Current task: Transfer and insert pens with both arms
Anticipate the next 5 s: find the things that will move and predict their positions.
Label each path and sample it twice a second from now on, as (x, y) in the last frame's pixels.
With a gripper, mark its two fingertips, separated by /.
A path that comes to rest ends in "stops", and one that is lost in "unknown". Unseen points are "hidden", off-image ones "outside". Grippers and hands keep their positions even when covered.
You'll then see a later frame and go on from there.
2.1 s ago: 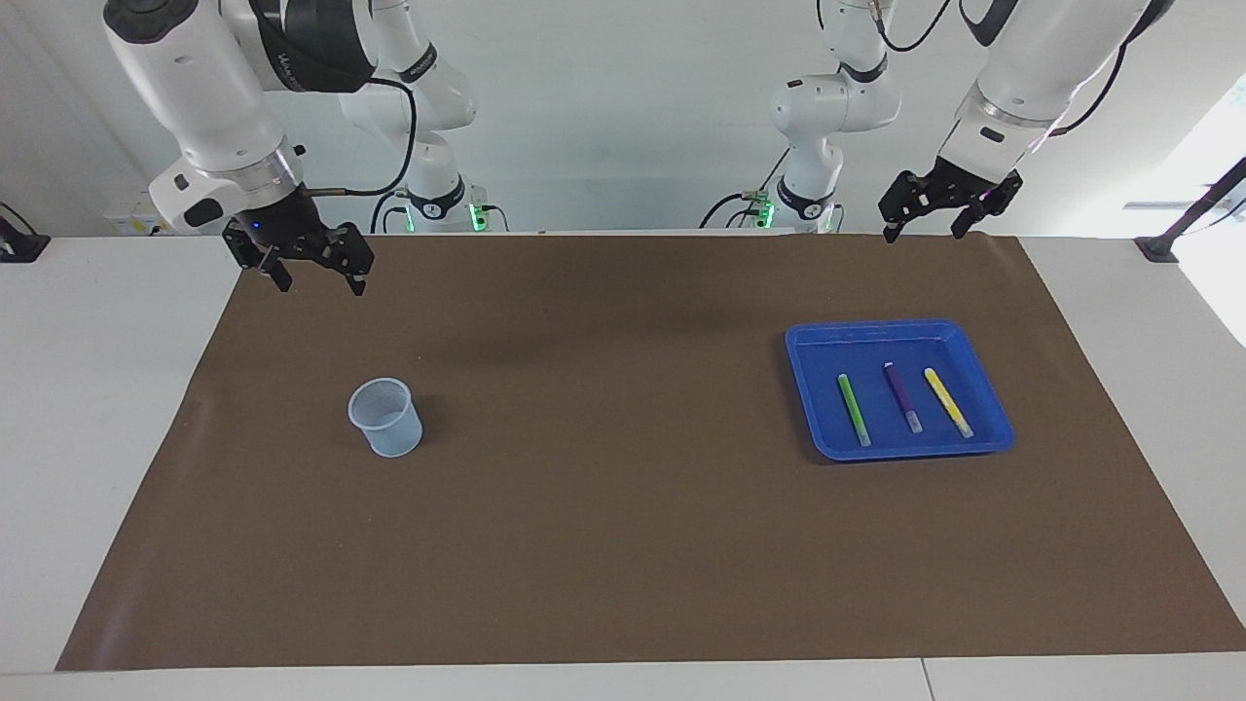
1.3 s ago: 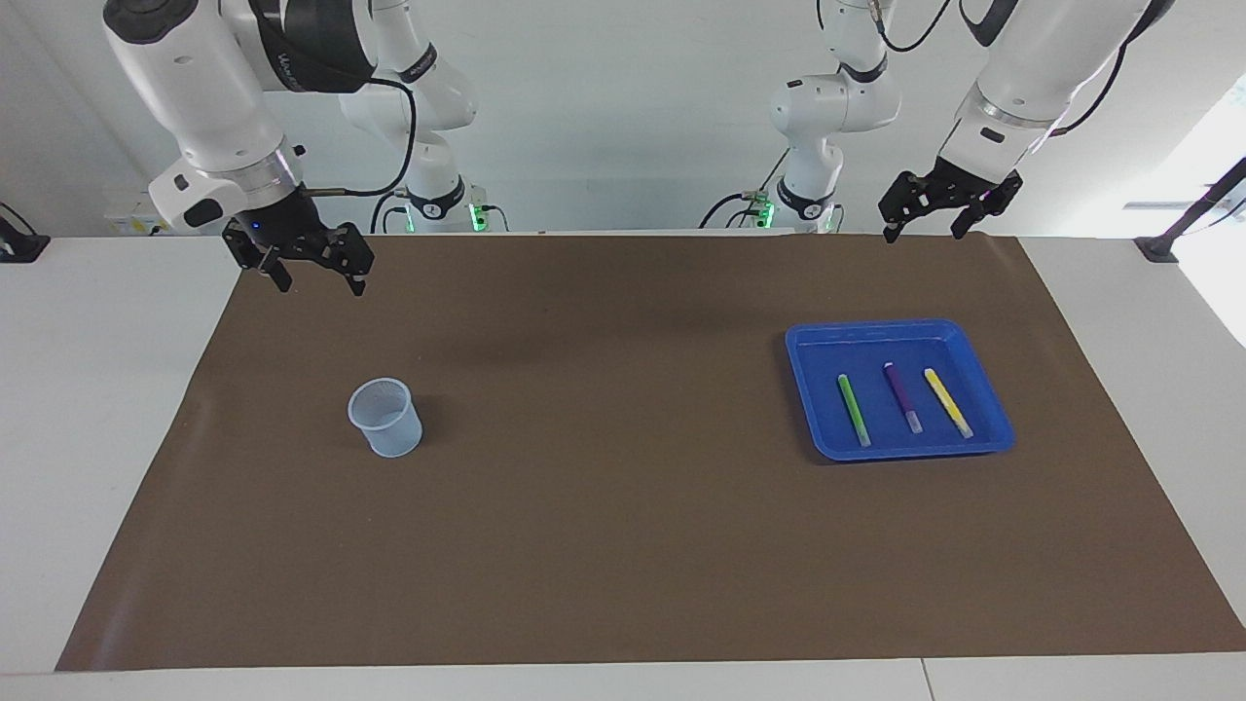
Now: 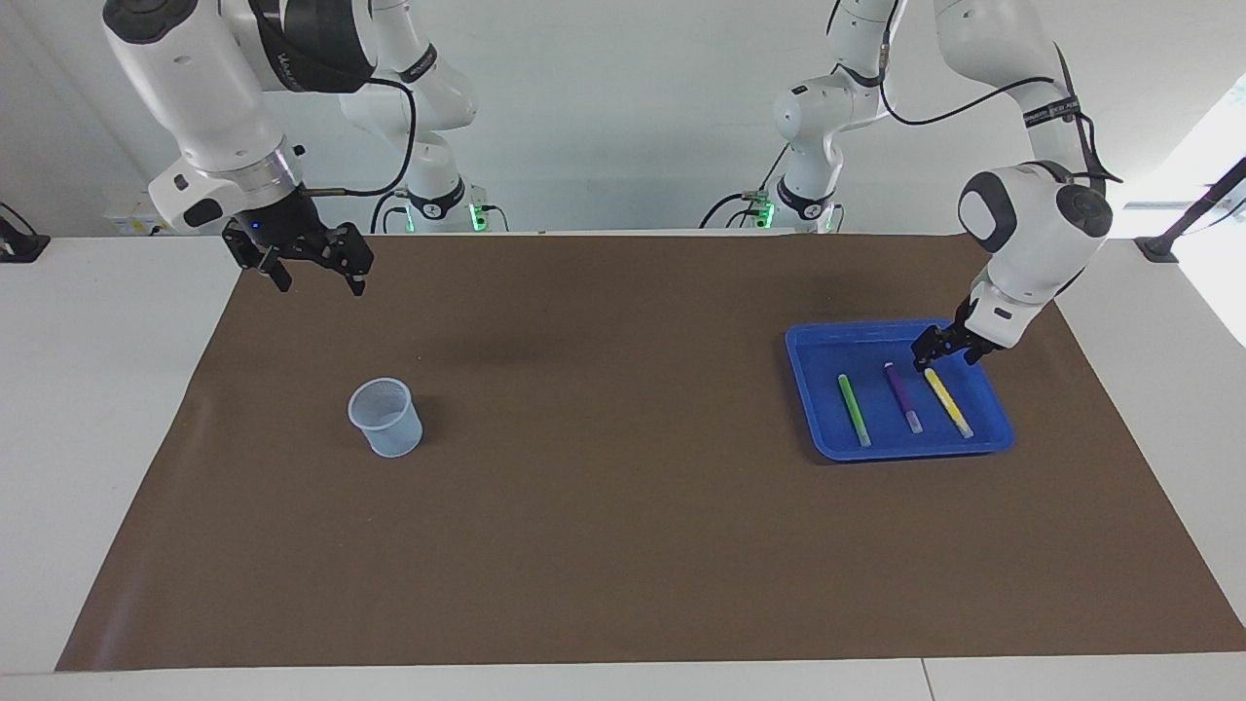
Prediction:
yellow pen: (948, 403) (948, 403) (948, 403) (949, 404) (951, 401) (949, 390) (901, 355) (812, 305) (719, 270) (633, 248) (614, 248)
robot's left gripper: (917, 370)/(964, 363) (915, 398)/(958, 393) (919, 405)/(955, 401) (930, 408)/(944, 406) (934, 408)/(942, 407) (948, 394)/(956, 391) (897, 363)/(903, 357) (807, 311)/(809, 304) (710, 264)/(712, 255) (626, 257)/(626, 248) (599, 258)/(598, 250)
robot's right gripper: (289, 287)/(358, 291) (284, 287)/(352, 291) (290, 290)/(359, 293) (286, 285)/(355, 289) (286, 278)/(355, 282) (286, 275)/(356, 279) (286, 277)/(356, 280) (290, 277)/(359, 280) (331, 278)/(397, 274) (449, 254)/(506, 246) (501, 248)/(554, 239)

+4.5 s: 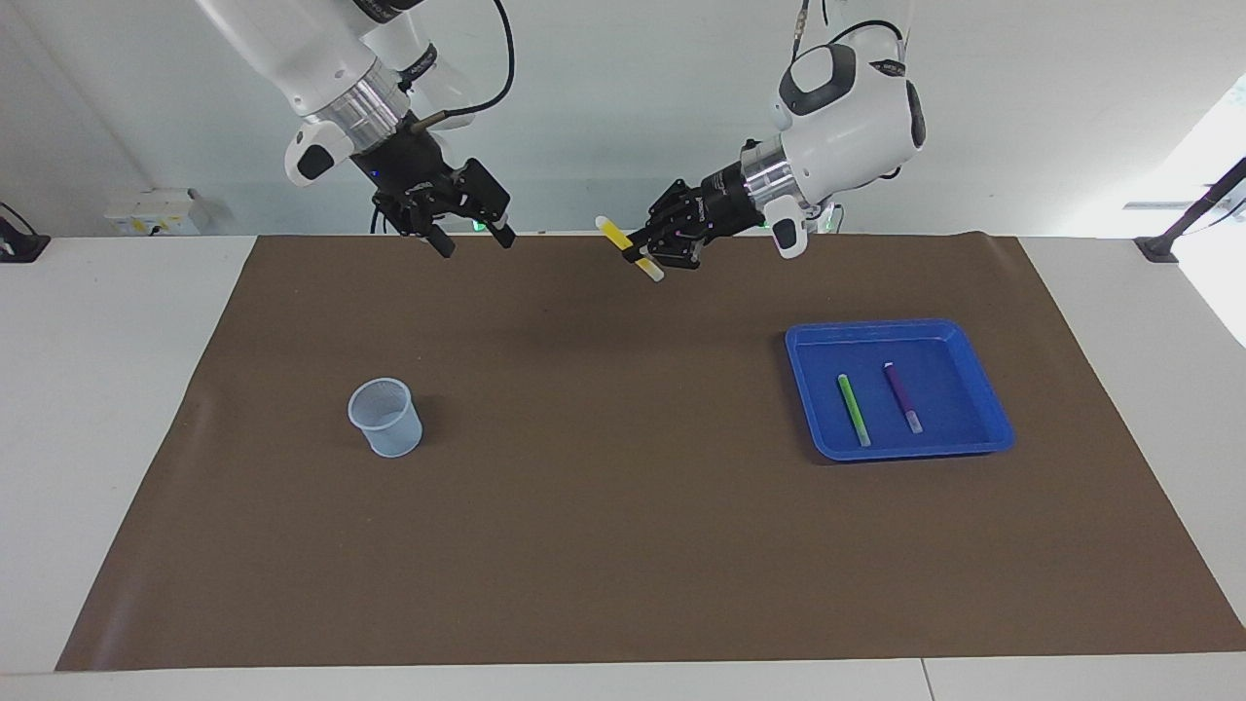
yellow pen: (629, 247) (614, 248) (601, 249) (600, 250) (599, 251) (591, 255) (573, 266) (488, 299) (388, 332) (353, 365) (361, 380)
robot's left gripper: (625, 258)/(625, 249) (599, 258)/(597, 250) (597, 258)/(595, 250) (595, 259)/(593, 250) (597, 261)/(594, 252) (593, 261)/(591, 253) (598, 270)/(590, 239) (608, 276)/(594, 228) (632, 286)/(623, 240) (688, 307)/(696, 269) (787, 327)/(817, 300)
robot's right gripper: (452, 253)/(508, 244) (505, 249)/(558, 239) (543, 251)/(598, 240) (547, 249)/(603, 233) (557, 250)/(598, 239) (579, 247)/(589, 244) (563, 255)/(574, 252) (475, 297)/(486, 296) (368, 327)/(380, 325) (331, 358)/(343, 355) (359, 382)/(371, 379)

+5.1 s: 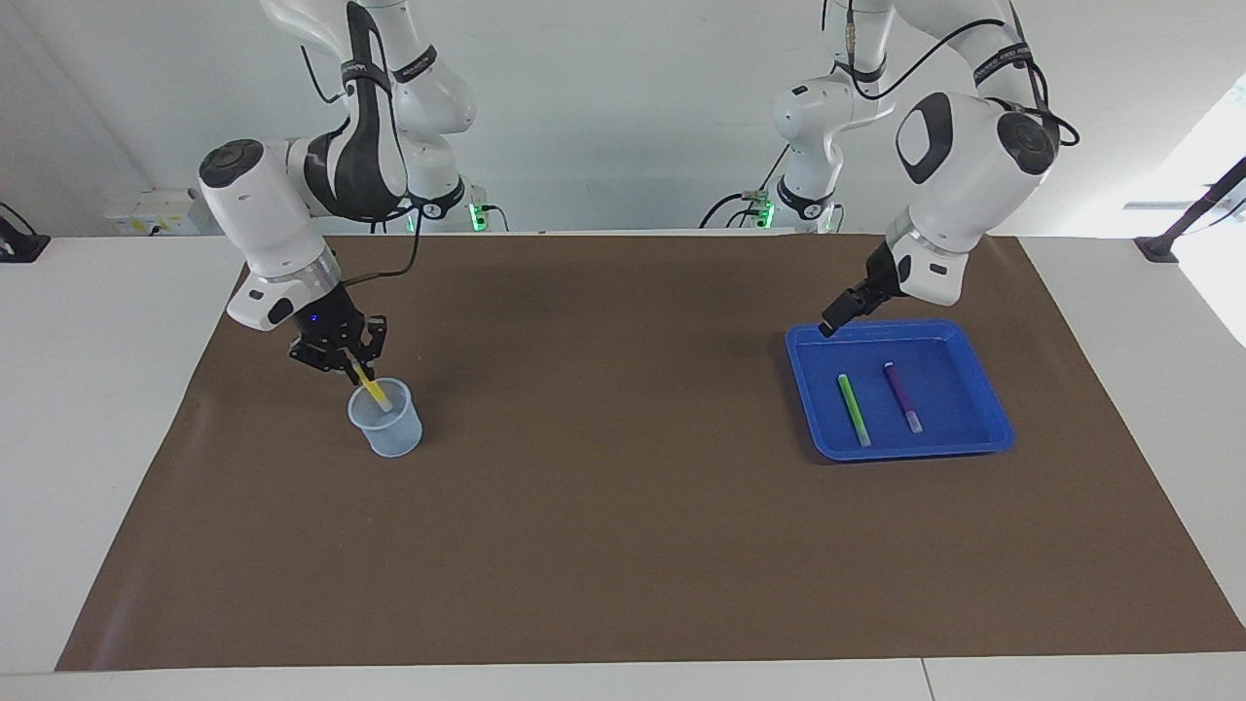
yellow pen: (366, 382) (364, 382) (361, 385) (358, 391) (361, 403) stops
purple pen: (903, 397) (903, 397) (903, 397) (903, 397) (903, 397) (903, 397) (902, 397) (913, 383) (890, 351) (822, 308) (746, 281)
robot's left gripper: (822, 334)/(858, 312) (877, 369)/(928, 365) (879, 391)/(932, 391) (879, 398)/(930, 399) (882, 403)/(924, 402) (884, 407)/(914, 406) (896, 408)/(905, 408) (913, 396)/(922, 395) (899, 362)/(906, 358) (816, 321)/(820, 314) (744, 292)/(746, 283)
robot's right gripper: (360, 381)/(371, 378) (363, 382)/(374, 379) (353, 385)/(364, 382) (353, 394)/(364, 391) (346, 402)/(369, 394) (312, 403)/(375, 386) (295, 365)/(362, 358) (347, 333)/(415, 332) (323, 306)/(393, 308) (317, 295)/(388, 296) (322, 294)/(394, 294)

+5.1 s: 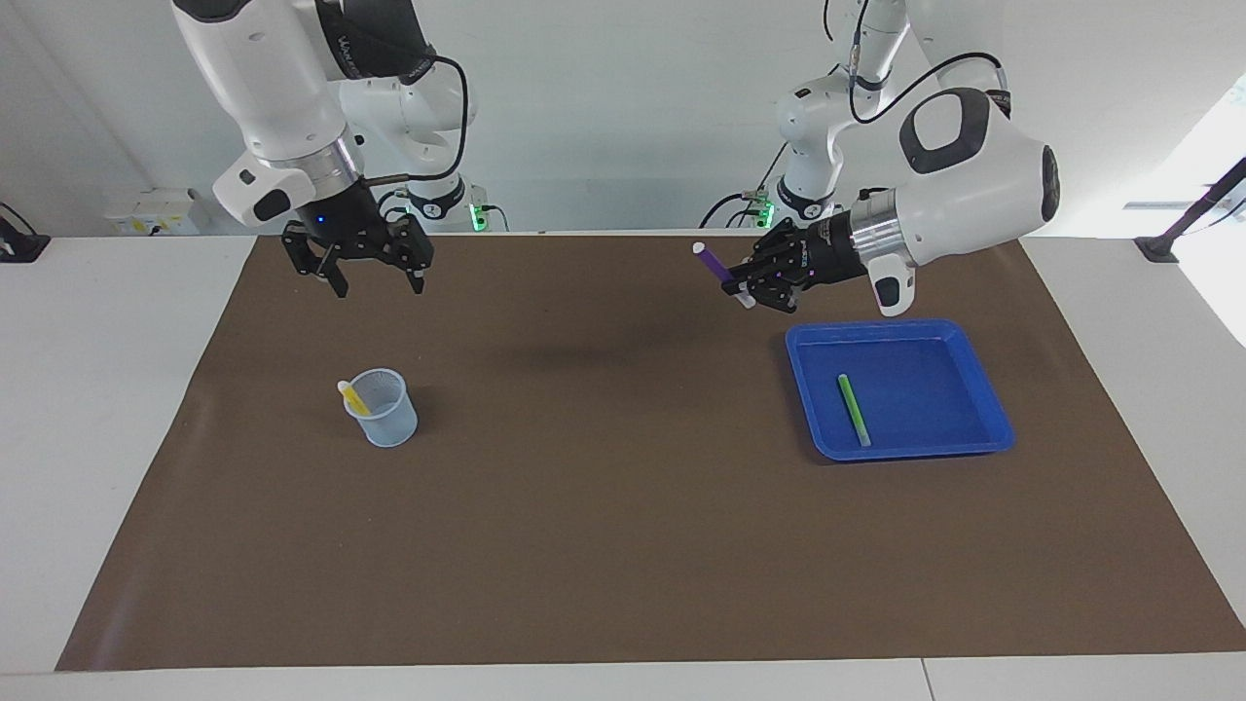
purple pen: (724, 275) (653, 265) (603, 255) (594, 256) (595, 258) (594, 258) (581, 263) (523, 290) (428, 323) (376, 352) (363, 365)
robot's left gripper: (725, 290)/(726, 281) (654, 279)/(654, 270) (606, 272)/(605, 262) (597, 273)/(596, 264) (598, 274)/(597, 265) (599, 276)/(597, 266) (600, 284)/(594, 264) (619, 297)/(601, 247) (638, 309)/(616, 259) (733, 348)/(698, 301) (753, 353)/(728, 313)
robot's right gripper: (347, 292)/(417, 289) (442, 271)/(502, 258) (529, 265)/(588, 253) (557, 261)/(620, 249) (557, 259)/(615, 248) (582, 258)/(596, 255) (576, 260)/(589, 258) (527, 285)/(541, 283) (419, 323)/(433, 321) (362, 346)/(375, 344) (352, 361)/(364, 358)

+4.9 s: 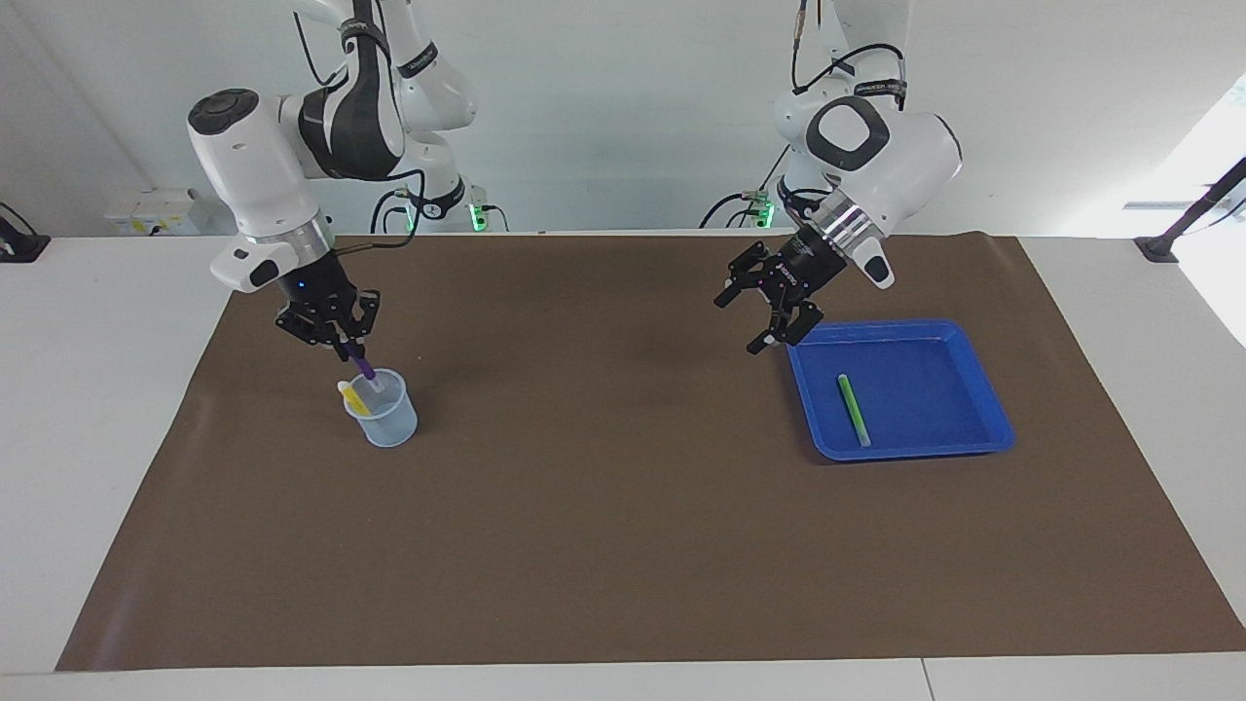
purple pen: (362, 362) (366, 374) (371, 384) (374, 386) stops
green pen: (853, 409) (853, 409) (853, 409) (853, 409) (853, 409) (854, 410) (857, 409) (867, 396) (853, 370) (773, 326) (668, 281)
robot's left gripper: (748, 353)/(717, 310) (784, 359)/(787, 327) (817, 390)/(857, 374) (835, 403)/(886, 407) (831, 407)/(878, 414) (836, 410)/(867, 414) (847, 413)/(856, 414) (864, 401)/(873, 401) (852, 374)/(859, 370) (776, 336)/(777, 328) (665, 289)/(667, 279)
robot's right gripper: (348, 358)/(361, 355) (356, 372)/(368, 370) (359, 383)/(371, 381) (361, 382)/(373, 380) (356, 383)/(379, 378) (334, 382)/(389, 372) (296, 356)/(361, 347) (253, 292)/(323, 289) (240, 277)/(311, 279) (288, 277)/(358, 281) (425, 278)/(484, 267)

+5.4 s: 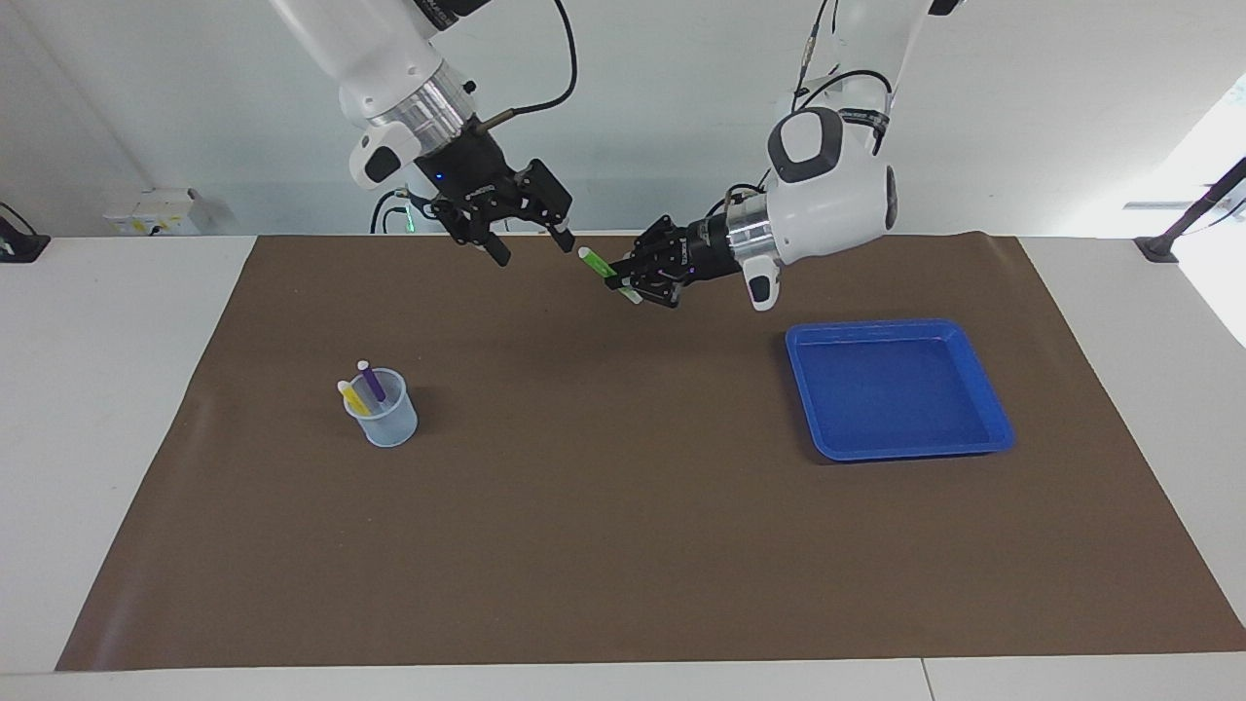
green pen: (609, 276) (599, 274) (600, 276) (600, 278) (594, 278) (553, 300) (429, 341) (400, 359) (385, 376) (382, 389) (382, 395)
robot's left gripper: (606, 285)/(606, 276) (595, 282)/(593, 272) (598, 288)/(595, 278) (601, 291)/(597, 281) (596, 291)/(593, 281) (625, 308)/(598, 258) (674, 332)/(637, 280) (707, 346)/(661, 298) (748, 358)/(693, 315) (773, 369)/(725, 330) (841, 361)/(820, 318)
robot's right gripper: (510, 262)/(570, 249) (530, 276)/(590, 264) (554, 273)/(610, 259) (568, 278)/(600, 270) (579, 277)/(591, 275) (543, 299)/(555, 296) (420, 343)/(433, 341) (363, 359)/(376, 357) (368, 372)/(380, 370) (372, 388)/(384, 385) (374, 396)/(385, 394)

